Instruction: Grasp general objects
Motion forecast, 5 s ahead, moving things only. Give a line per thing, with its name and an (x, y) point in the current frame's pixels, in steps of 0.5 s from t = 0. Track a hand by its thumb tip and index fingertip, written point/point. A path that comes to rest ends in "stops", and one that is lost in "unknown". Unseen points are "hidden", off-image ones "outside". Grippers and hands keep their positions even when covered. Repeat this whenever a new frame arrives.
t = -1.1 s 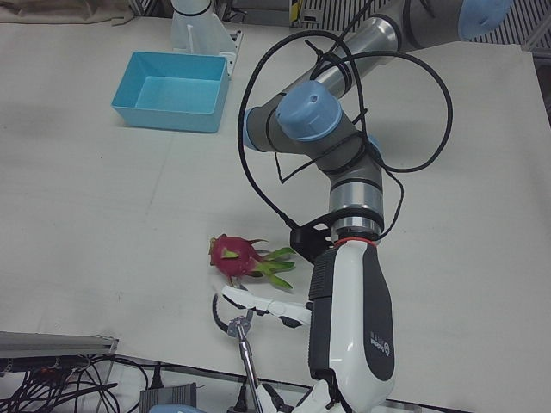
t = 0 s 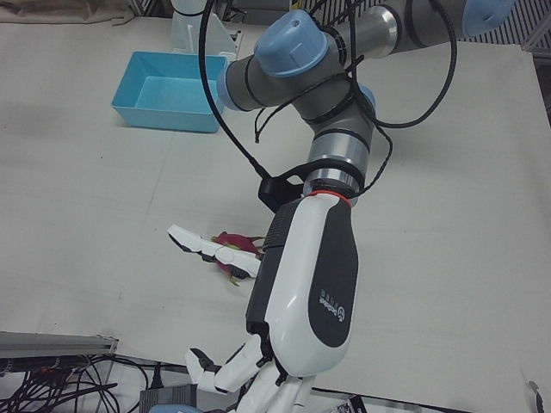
pink dragon fruit: (247, 259) (247, 259) (247, 259) (247, 259) (247, 259) (247, 259) (247, 259) (247, 259) (247, 258) (247, 256) (236, 245)
white five-fingered robot hand: (170, 231)/(191, 354) (185, 203)/(187, 310) (200, 175)/(182, 265) (213, 155)/(179, 232) (217, 175)/(184, 253) (220, 195)/(188, 274) (225, 209)/(197, 286) (230, 220)/(206, 294) (232, 227)/(214, 292) (232, 229)/(219, 282) (220, 219)/(213, 265)

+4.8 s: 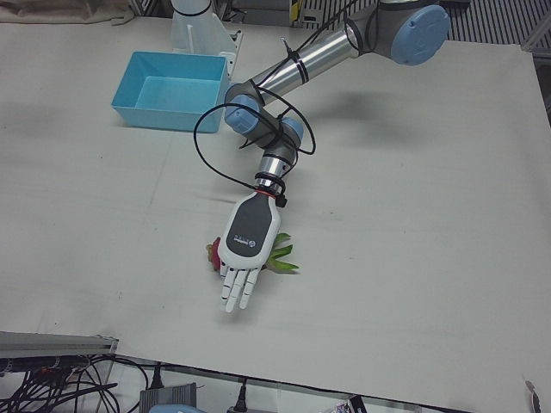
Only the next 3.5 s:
pink dragon fruit: (246, 255) (211, 221) (176, 188) (141, 155) (113, 100) (95, 60) (81, 25) (85, 18)
white five-fingered robot hand: (232, 231)/(223, 274) (191, 193)/(190, 244) (150, 156)/(157, 214) (108, 118)/(123, 184) (83, 59)/(91, 132) (71, 26)/(66, 85) (63, 1)/(42, 40) (72, 0)/(44, 27)

